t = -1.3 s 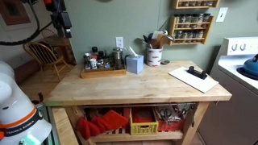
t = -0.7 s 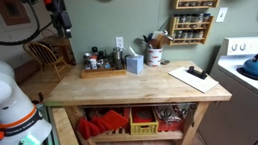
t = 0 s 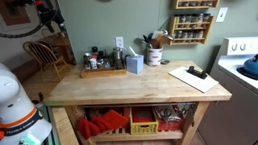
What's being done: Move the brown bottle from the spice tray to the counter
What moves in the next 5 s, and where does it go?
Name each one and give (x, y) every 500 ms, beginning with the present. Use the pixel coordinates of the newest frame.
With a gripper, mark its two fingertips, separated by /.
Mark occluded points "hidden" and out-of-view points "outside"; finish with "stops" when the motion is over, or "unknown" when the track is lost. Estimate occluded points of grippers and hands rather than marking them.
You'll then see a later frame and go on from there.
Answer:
gripper: (64, 31)/(54, 33) (63, 32)/(53, 33) (65, 32)/(55, 33) (71, 38)/(61, 38) (78, 44)/(70, 44) (83, 47)/(76, 46) (86, 49)/(79, 49) (88, 52)/(83, 52) (90, 54)/(87, 54) stops

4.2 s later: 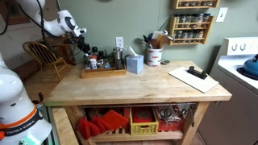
brown bottle with white cap: (88, 62) (88, 60) (88, 58) (87, 49) (92, 42) (97, 45) (101, 51) (111, 55) (120, 58) (128, 65) (131, 71)
gripper: (90, 54)/(87, 54) (89, 55)/(86, 55) (88, 54)/(85, 53) (86, 41)/(84, 40) (91, 33)/(90, 32) (97, 37)/(96, 37) (97, 41)/(96, 40) (105, 42)/(105, 41) (120, 49)/(120, 48) (129, 57)/(129, 56) (132, 64)/(132, 62)

